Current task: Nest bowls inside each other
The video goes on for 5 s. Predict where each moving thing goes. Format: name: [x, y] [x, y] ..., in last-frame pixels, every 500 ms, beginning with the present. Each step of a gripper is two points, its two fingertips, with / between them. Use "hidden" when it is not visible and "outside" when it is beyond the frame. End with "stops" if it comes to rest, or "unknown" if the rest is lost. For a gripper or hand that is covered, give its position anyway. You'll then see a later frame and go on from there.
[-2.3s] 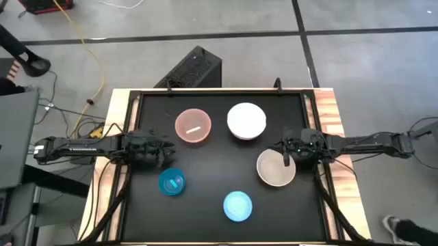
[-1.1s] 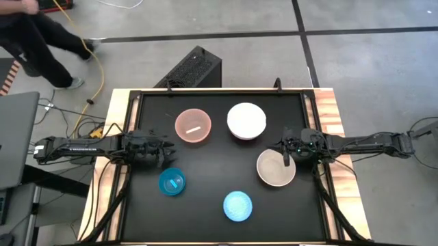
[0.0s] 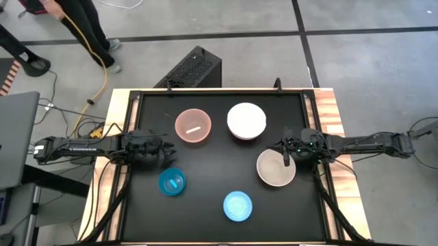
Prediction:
translucent pink bowl: [193, 126] [193, 126] [193, 126] [193, 126] [193, 126] [193, 126] [193, 126] [195, 123] [205, 111] [235, 111] [244, 117]
robot's left gripper: [175, 147]/[176, 152] [175, 148]/[177, 147] [173, 136]/[175, 138] [156, 113]/[161, 116] [158, 115]/[163, 118] [158, 115]/[163, 118] [158, 115]/[163, 118] [158, 115]/[163, 118] [159, 113]/[164, 117] [164, 114]/[169, 117] [165, 114]/[170, 116]
robot's right gripper: [266, 147]/[266, 147] [266, 147]/[266, 147] [263, 134]/[263, 134] [223, 114]/[223, 114] [200, 110]/[202, 107] [199, 110]/[205, 103] [203, 119]/[209, 112] [206, 115]/[206, 114] [215, 99]/[215, 99] [248, 99]/[248, 99] [253, 107]/[253, 107]

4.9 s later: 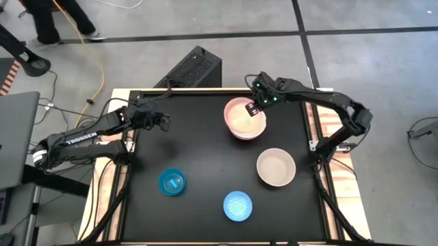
robot's right gripper: [253, 107]/[253, 107] [256, 110]/[256, 110] [255, 112]/[258, 110] [257, 112]/[261, 110] [258, 112]/[258, 112] [261, 112]/[261, 112] [258, 111]/[258, 111] [255, 114]/[255, 114] [274, 147]/[274, 147] [282, 150]/[285, 147] [280, 151]/[284, 145]

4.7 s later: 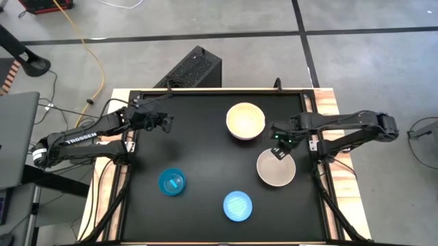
beige bowl: [276, 167] [276, 167] [270, 166] [258, 158] [250, 145] [248, 132] [245, 120] stops
robot's right gripper: [281, 151]/[286, 146] [278, 151]/[281, 145] [273, 152]/[274, 148] [267, 149]/[267, 149] [255, 115]/[255, 115] [257, 106]/[257, 106] [255, 109]/[256, 109] [255, 109]/[258, 107] [255, 109]/[258, 106] [261, 113]/[261, 113] [253, 127]/[253, 127]

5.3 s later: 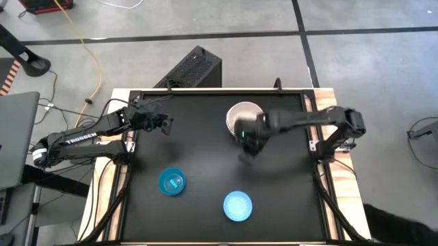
light blue bowl: [237, 206] [237, 206] [237, 206] [235, 201] [239, 167] [244, 126] [246, 119] stops
robot's left gripper: [169, 116]/[174, 119] [173, 118]/[177, 122] [175, 122]/[178, 126] [175, 122]/[178, 126] [174, 120]/[178, 124] [173, 118]/[177, 121] [172, 117]/[176, 120] [172, 116]/[176, 119] [172, 117]/[177, 120] [172, 122]/[175, 126] [170, 127]/[173, 132]
robot's right gripper: [246, 156]/[246, 156] [239, 192]/[240, 184] [237, 200]/[239, 189] [236, 194]/[236, 193] [241, 152]/[241, 152] [248, 112]/[248, 112] [251, 111]/[251, 111] [249, 111]/[251, 110] [250, 109]/[253, 106] [204, 126]/[206, 122] [175, 158]/[176, 155]

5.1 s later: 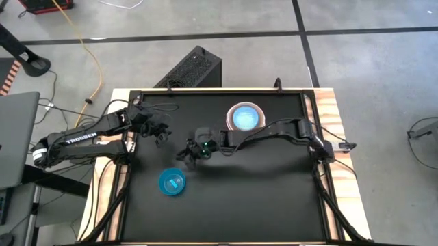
translucent teal bowl: [172, 182] [172, 182] [172, 182] [172, 183] [172, 188] [181, 178] [203, 146] [227, 113] [240, 106] [244, 112] [246, 115]
robot's left gripper: [170, 127]/[173, 132] [170, 128]/[173, 133] [171, 131]/[174, 135] [172, 137]/[175, 141] [172, 141]/[175, 146] [171, 141]/[174, 145] [172, 133]/[175, 138] [179, 124]/[182, 130] [178, 126]/[181, 131] [174, 118]/[178, 121] [173, 117]/[178, 120]
robot's right gripper: [175, 159]/[177, 156] [181, 168]/[184, 163] [184, 172]/[188, 168] [178, 182]/[182, 178] [176, 185]/[178, 182] [182, 175]/[182, 175] [205, 138]/[205, 138] [235, 107]/[235, 107] [245, 95]/[245, 95] [248, 107]/[248, 107] [250, 107]/[250, 107]

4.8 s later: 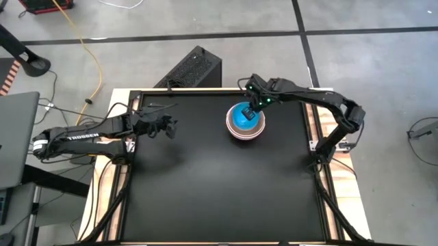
robot's left gripper: [173, 117]/[178, 120] [174, 118]/[178, 121] [174, 118]/[178, 121] [174, 120]/[178, 123] [174, 121]/[178, 124] [174, 119]/[179, 123] [180, 111]/[183, 116] [176, 118]/[179, 123] [172, 124]/[173, 128] [167, 127]/[168, 131] [169, 133]/[170, 138]
robot's right gripper: [250, 108]/[250, 108] [249, 107]/[249, 107] [249, 108]/[250, 107] [249, 109]/[251, 106] [250, 114]/[254, 110] [249, 129]/[250, 125] [261, 133]/[261, 131] [267, 138]/[267, 135] [271, 139]/[270, 137] [270, 143]/[270, 140] [270, 138]/[270, 136]

